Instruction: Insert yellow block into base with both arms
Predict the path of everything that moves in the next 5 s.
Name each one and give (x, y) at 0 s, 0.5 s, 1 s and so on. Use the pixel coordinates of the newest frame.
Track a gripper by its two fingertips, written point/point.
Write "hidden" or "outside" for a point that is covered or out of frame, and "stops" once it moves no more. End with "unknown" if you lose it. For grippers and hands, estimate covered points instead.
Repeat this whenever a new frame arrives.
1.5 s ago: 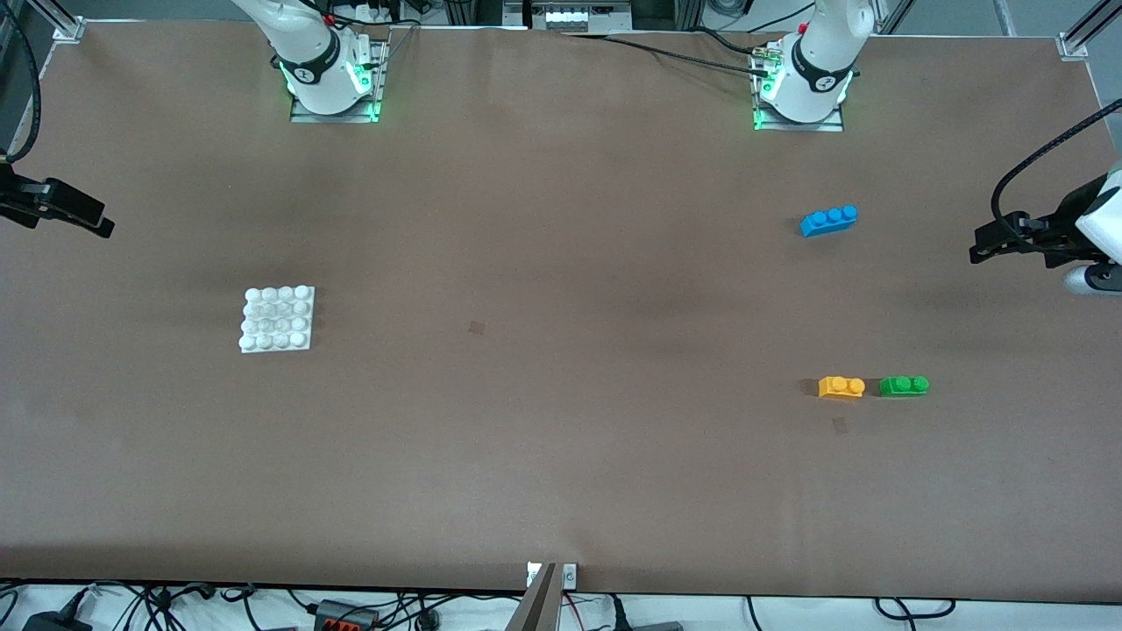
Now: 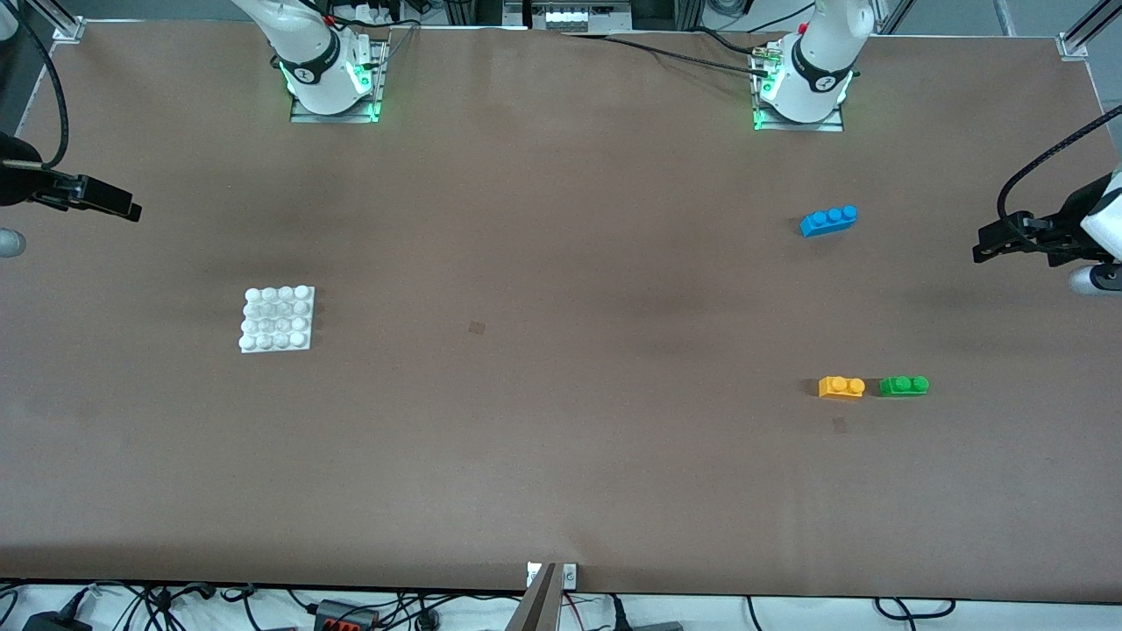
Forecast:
white studded base: (277, 319) (277, 319) (277, 319) (277, 319) (277, 319) (277, 319) (277, 319) (292, 317) (350, 310) (384, 307) (392, 307)
robot's left gripper: (976, 257)/(1044, 261) (976, 257)/(1043, 261) (975, 256)/(1043, 260) (973, 257)/(1040, 260) (972, 257)/(1038, 261) (968, 254)/(1034, 257) (964, 250)/(1030, 254) (960, 247)/(1026, 252) (958, 247)/(1024, 251) (947, 247)/(1012, 253) (849, 305)/(906, 315)
robot's right gripper: (72, 205)/(137, 215) (114, 234)/(174, 235) (198, 303)/(247, 302) (232, 316)/(275, 314) (235, 324)/(275, 322) (236, 325)/(273, 323) (241, 325)/(270, 324) (244, 325)/(273, 323) (298, 324)/(327, 318) (362, 319)/(390, 312) (362, 319)/(390, 312)

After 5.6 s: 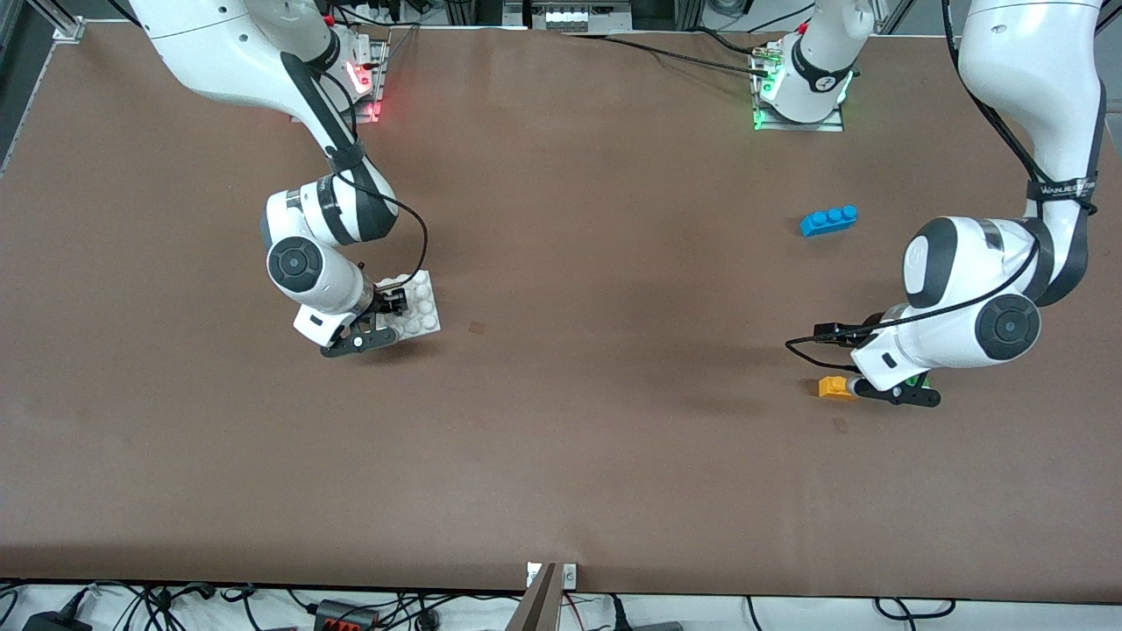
white studded base: (401, 307) (403, 307) (450, 309) (491, 310) (491, 310) (492, 310) (506, 310) (559, 304) (570, 305) stops
yellow block: (841, 387) (841, 387) (841, 387) (841, 387) (841, 387) (841, 387) (841, 387) (841, 387) (841, 387) (802, 375) hidden
robot's left gripper: (819, 337)/(869, 345) (815, 347)/(864, 355) (827, 352)/(875, 359) (829, 356)/(877, 363) (825, 371)/(873, 378) (821, 379)/(868, 385) (817, 381)/(862, 387) (821, 384)/(855, 389) (825, 383)/(857, 387) (791, 369)/(824, 376) (709, 347)/(742, 342)
robot's right gripper: (362, 319)/(390, 312) (369, 319)/(397, 312) (451, 320)/(478, 315) (452, 320)/(477, 315) (452, 320)/(477, 315) (459, 320)/(484, 315) (462, 320)/(481, 317) (539, 311)/(558, 310) (536, 315)/(562, 314) (494, 316)/(531, 317) (342, 319)/(399, 322)

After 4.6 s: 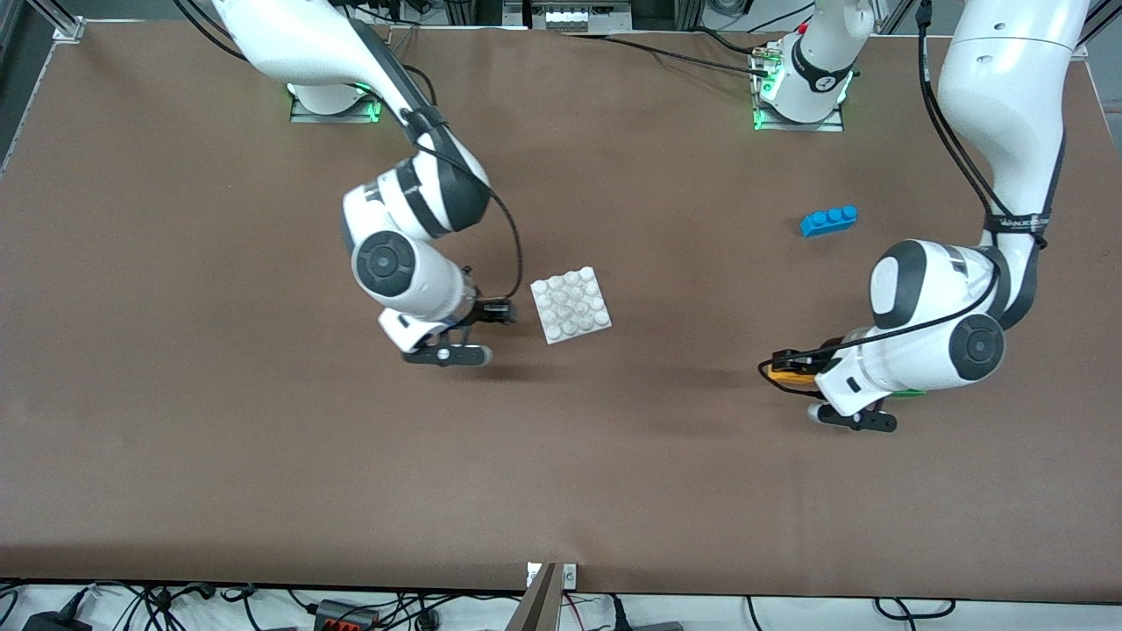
yellow block: (792, 372) hidden hidden hidden hidden hidden hidden hidden hidden (570, 293) (570, 293)
robot's left gripper: (775, 366)/(807, 372) (689, 341)/(722, 333) (621, 319)/(652, 307) (576, 294)/(607, 284) (556, 285)/(587, 278) (553, 287)/(584, 280) (549, 293)/(579, 287) (551, 295)/(582, 289) (572, 318)/(618, 306) (700, 365)/(750, 357) (846, 332)/(906, 334)
robot's right gripper: (464, 318)/(506, 319) (314, 315)/(372, 314) (153, 273)/(219, 261) (57, 229)/(127, 219) (53, 218)/(121, 210) (68, 196)/(138, 191) (46, 196)/(119, 192) stops

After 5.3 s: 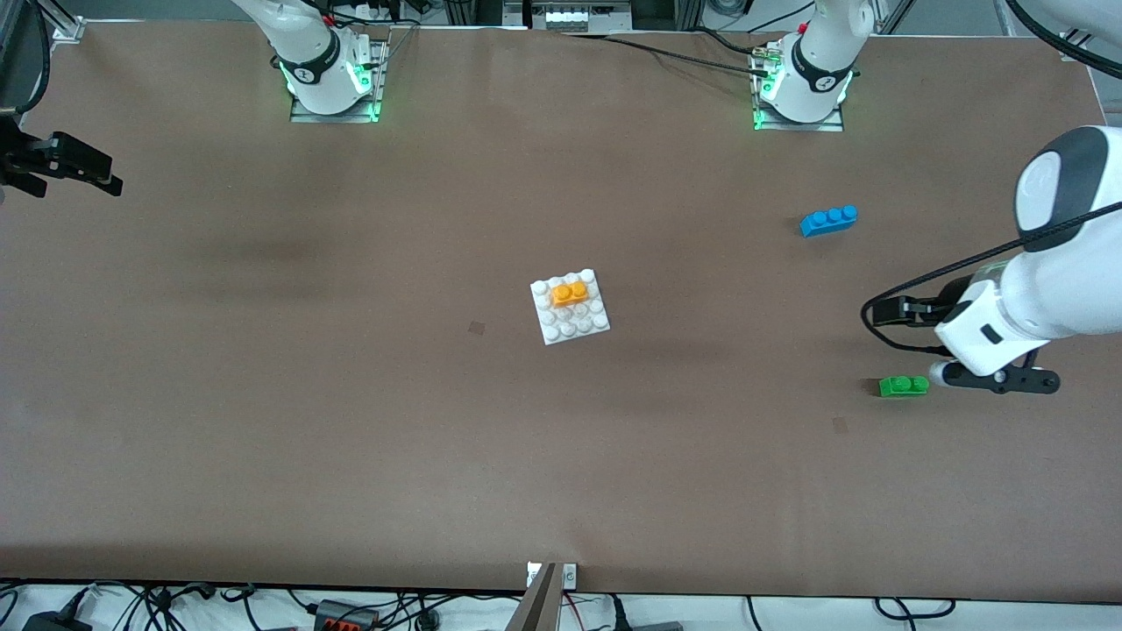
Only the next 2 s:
robot's left gripper: (876, 319)/(939, 324) (918, 307)/(984, 312) (960, 247)/(1036, 247) (939, 230)/(1009, 232) (923, 225)/(993, 228)

